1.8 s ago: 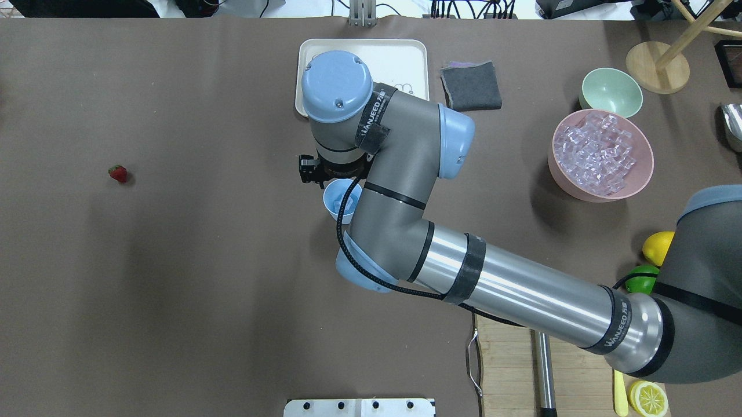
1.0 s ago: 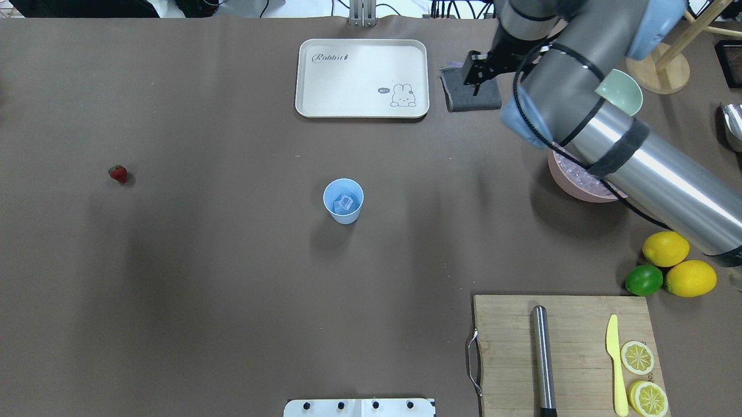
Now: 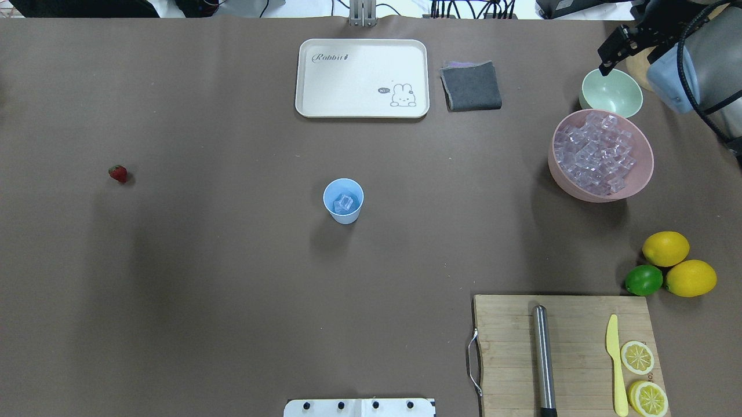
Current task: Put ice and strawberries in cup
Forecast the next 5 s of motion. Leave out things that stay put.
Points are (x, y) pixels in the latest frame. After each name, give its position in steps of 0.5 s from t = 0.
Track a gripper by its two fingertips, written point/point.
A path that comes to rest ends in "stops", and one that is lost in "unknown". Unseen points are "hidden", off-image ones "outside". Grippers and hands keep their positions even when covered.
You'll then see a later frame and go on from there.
robot's left gripper: outside outside outside outside/(6, 79) (2, 68)/(48, 77) (47, 113)/(88, 121) (105, 155)/(143, 161) (98, 177)/(135, 183) (111, 178)/(134, 182) (114, 176)/(136, 180) (114, 173)/(132, 176)
robot's right gripper: (602, 72)/(647, 62) (571, 85)/(616, 74) (584, 89)/(631, 77) (610, 75)/(659, 66) (603, 75)/(652, 64) (601, 77)/(648, 64) (604, 78)/(652, 65) (603, 78)/(651, 64) (609, 81)/(657, 68) stops

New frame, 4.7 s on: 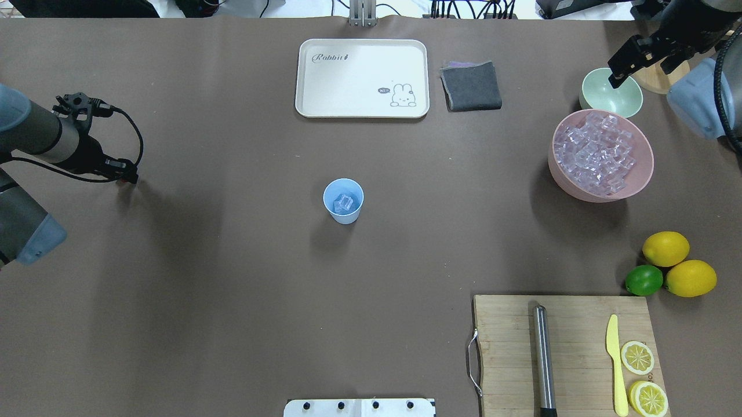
red strawberry: hidden hidden hidden (197, 115) (231, 119) (289, 151) (340, 204) (349, 218) hidden hidden hidden
robot's left gripper: (115, 175)/(136, 179) (114, 170)/(129, 173) (130, 153)/(144, 154) (182, 118)/(198, 118) (223, 116)/(239, 115) (282, 149)/(299, 147) (332, 206)/(348, 204) (338, 216)/(355, 215) (326, 192)/(343, 191) (325, 192)/(342, 190) (318, 193)/(351, 190)
robot's right gripper: (613, 84)/(662, 70) (614, 84)/(662, 70) (614, 85)/(662, 71) (632, 80)/(682, 68) (683, 64)/(735, 52) (688, 61)/(739, 50) (685, 55)/(736, 43) (687, 50)/(739, 38) (688, 49)/(740, 37) (680, 51)/(731, 39) (681, 51)/(732, 40)

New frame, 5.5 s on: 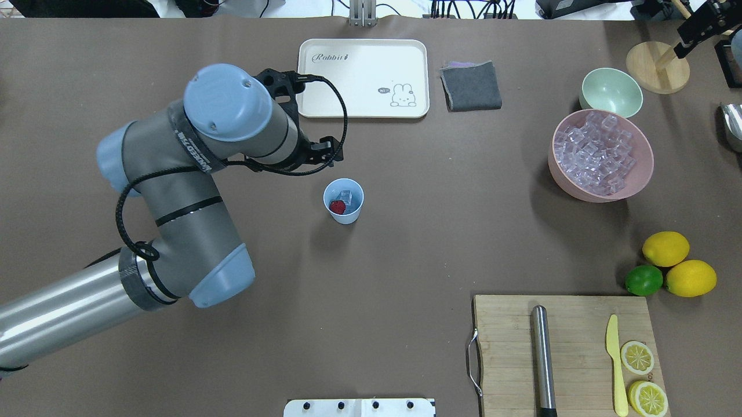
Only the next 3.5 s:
robot's left gripper: (281, 166)/(327, 161) (211, 126)/(257, 122) (159, 90)/(207, 83) (97, 77)/(147, 72) outside/(39, 63) outside outside outside
robot's right gripper: (680, 54)/(730, 43) (685, 52)/(737, 40) (690, 47)/outside (697, 46)/outside (704, 49)/outside (704, 49)/outside (705, 51)/outside (689, 51)/(739, 35)

